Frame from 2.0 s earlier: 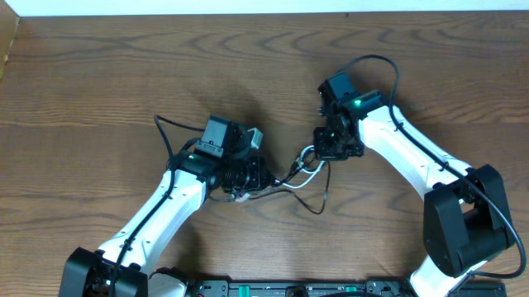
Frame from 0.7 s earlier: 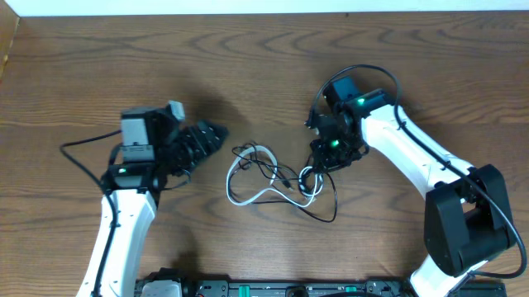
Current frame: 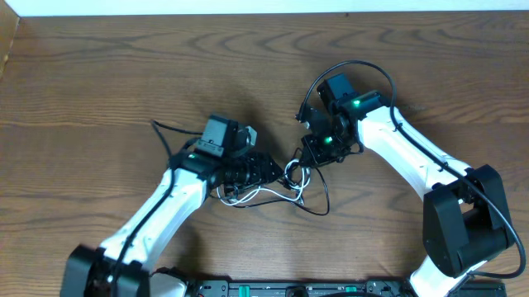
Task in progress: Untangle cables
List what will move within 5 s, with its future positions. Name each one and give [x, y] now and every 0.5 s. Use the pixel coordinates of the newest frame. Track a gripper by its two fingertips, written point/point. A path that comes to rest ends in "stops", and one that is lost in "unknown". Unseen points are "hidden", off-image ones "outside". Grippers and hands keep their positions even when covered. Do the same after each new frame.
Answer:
white cable: [264, 183] [268, 175] [275, 157] [273, 142] [271, 148] [264, 156] [252, 156] [245, 155] stops
thin black cable: [266, 174] [271, 169] [269, 150] [261, 133] [260, 144] [256, 153] [247, 157] [241, 162] stops
looped black cable: [288, 186] [291, 184] [291, 172] [282, 157] [281, 157] [278, 159] [269, 159] [265, 158] [268, 154] stops
robot's left gripper: [264, 181]/[283, 175] [275, 167]/[288, 160] [285, 145]/[286, 145] [251, 114]/[251, 113] [232, 147]/[234, 146] [226, 150]/[244, 142] [234, 140]/[250, 136] [241, 140]/[249, 139] [242, 150]/[249, 148] [241, 154]/[248, 152] [242, 155]/[249, 153]
robot's right gripper: [302, 163]/[302, 163] [301, 164]/[301, 164] [318, 166]/[318, 166] [326, 166]/[326, 166] [327, 166]/[327, 166] [312, 158]/[312, 158] [280, 153]/[280, 153] [272, 151]/[272, 151] [271, 148]/[271, 148] [277, 143]/[277, 143] [273, 139]/[273, 139]

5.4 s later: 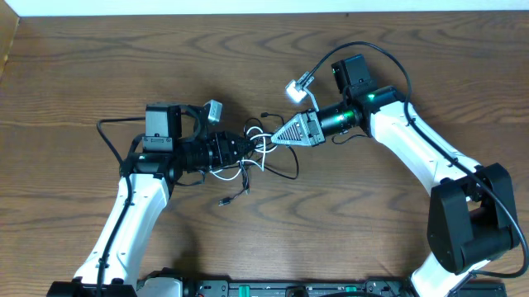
white cable: [246, 153] [248, 154] [242, 150] [240, 148] [241, 153] [236, 168] [241, 172] [247, 175] [251, 177] stops
thin black cable: [239, 163] [239, 163] [236, 163] [235, 163] [231, 168] [222, 181] [226, 182] [230, 183] [233, 183] stops
looped black cable: [267, 149] [269, 148] [261, 152] [258, 153] [260, 163] [251, 181] [255, 185] [258, 188] [261, 189] [263, 190] [265, 188]
robot's left gripper: [246, 147]/[253, 146] [250, 148]/[257, 147] [250, 127]/[257, 127] [255, 128]/[256, 128] [246, 145]/[247, 145] [246, 162]/[247, 162] [262, 172]/[263, 172] [261, 169]/[262, 169] [261, 169]/[262, 169] [267, 172]/[268, 172] [267, 172]/[268, 172]
robot's right gripper: [273, 139]/[273, 139] [272, 140]/[272, 140] [271, 141]/[271, 141] [267, 146]/[267, 146] [323, 164]/[329, 163] [295, 161]/[303, 157] [278, 169]/[278, 169] [303, 169]/[303, 168] [286, 181]/[294, 173] [286, 168]/[286, 167] [315, 158]/[315, 158]

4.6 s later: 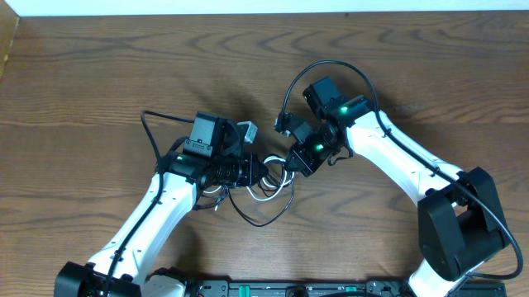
white cable: [253, 178] [255, 176] [255, 175] [257, 173] [260, 170] [251, 173] [248, 179] [248, 179] [258, 175] [263, 172] [263, 167]
thin black cable: [233, 183] [236, 186] [236, 186] [240, 185] [244, 183] [247, 187] [244, 190] [244, 189] [250, 187] stops
looped black cable: [263, 191] [266, 187] [267, 186] [270, 177] [274, 166] [277, 175] [277, 183] [277, 182] [281, 181] stops
robot's left gripper: [267, 171]/[268, 172] [267, 172]/[268, 172] [267, 172]/[268, 172] [271, 171]/[272, 171] [278, 172]/[279, 172] [242, 156]/[243, 156] [253, 159]/[253, 159] [274, 162]/[274, 163] [275, 165]/[276, 165] [270, 161]/[271, 161] [270, 149]/[271, 149]
robot's right gripper: [287, 168]/[287, 168] [331, 151]/[331, 151] [294, 168]/[300, 164] [283, 168]/[291, 161] [298, 148]/[306, 144] [324, 135]/[339, 134] [279, 153]/[287, 143] [268, 146]/[270, 143] [335, 133]/[335, 133] [331, 136]/[332, 135] [299, 146]/[307, 136]

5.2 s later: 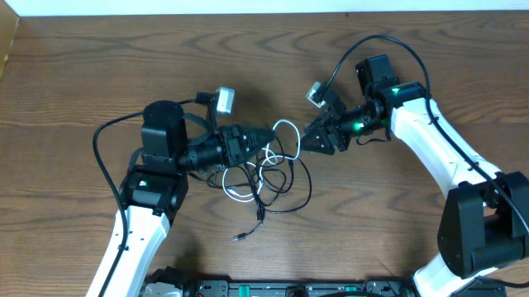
white cable: [263, 164] [266, 159] [271, 155] [279, 157] [275, 160] [335, 139] [329, 134] [323, 128] [329, 96] [382, 93] [425, 89]
thin black cable: [250, 183] [250, 182] [251, 182] [255, 183] [255, 183] [294, 158] [292, 157] [290, 155] [285, 143] [279, 139] [279, 139]
looped black cable: [282, 181] [281, 181] [281, 181] [283, 181] [283, 181] [331, 167] [335, 165] [340, 163] [323, 150] [307, 135] [307, 135]
robot's left gripper: [271, 138]/[272, 138] [262, 125]/[263, 125] [268, 122]/[268, 122] [289, 139]/[289, 139] [290, 148]/[290, 149] [273, 174]/[273, 174] [234, 177]/[235, 177] [231, 175]/[232, 174] [227, 174]/[228, 174] stops
robot's right gripper: [298, 145]/[304, 133] [307, 139]/[315, 127] [297, 133]/[300, 115] [277, 147]/[275, 124] [275, 133]/[275, 133] [373, 116]/[373, 116] [365, 116]/[365, 116] [303, 124]/[303, 124] [311, 32]/[311, 32] outside [504, 49]/[504, 49]

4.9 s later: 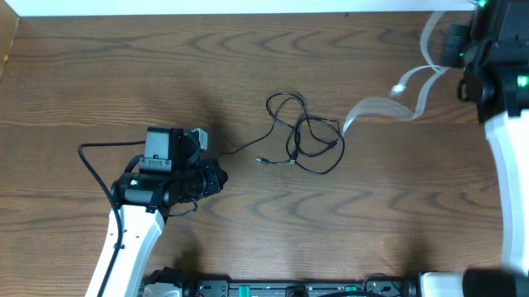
white cable: [407, 83] [500, 113] [521, 122] stops
thin black cable: [279, 139] [279, 139] [279, 139] [279, 139] [279, 139] [274, 140] [269, 147] [265, 154] [261, 162] [294, 138] [326, 114]
looped black cable: [307, 135] [307, 135] [307, 135] [307, 135] [307, 135] [301, 137] [294, 143] [290, 145] [289, 144] [297, 142] [305, 141]
robot's right gripper: [479, 35]/[479, 35] [527, 71]/outside [466, 67]/[500, 81] [376, 112]/[405, 117] [326, 133]/[347, 134] [303, 131]/[303, 131] [293, 144]/[293, 144] [290, 149]/[290, 149] [272, 185]/[272, 185] [333, 220]/[333, 220] [381, 112]/[381, 112]

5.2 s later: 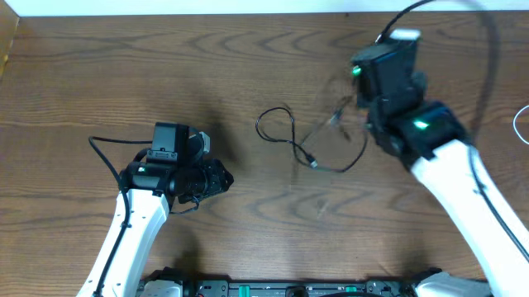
thin black cable: [337, 106] [367, 86] [317, 72] [290, 88] [285, 101] [326, 121] hidden [506, 129] [506, 146] [506, 167] [506, 167]
looped black cable: [308, 140] [333, 125] [313, 122] [306, 132] [299, 123] stops
robot's left gripper: [220, 182]/[233, 178] [220, 182]/[233, 178] [235, 164]/[246, 162] [261, 135]/[275, 143] [264, 152]/[282, 156] [252, 172]/[272, 172] [247, 173]/[268, 173] stops
robot's right gripper: [395, 65]/[395, 65] [376, 21]/[376, 21] [329, 15]/[329, 15] [302, 33]/[302, 33] [294, 44]/[294, 44] [382, 28]/[382, 28] outside outside outside outside [430, 82]/[454, 97]

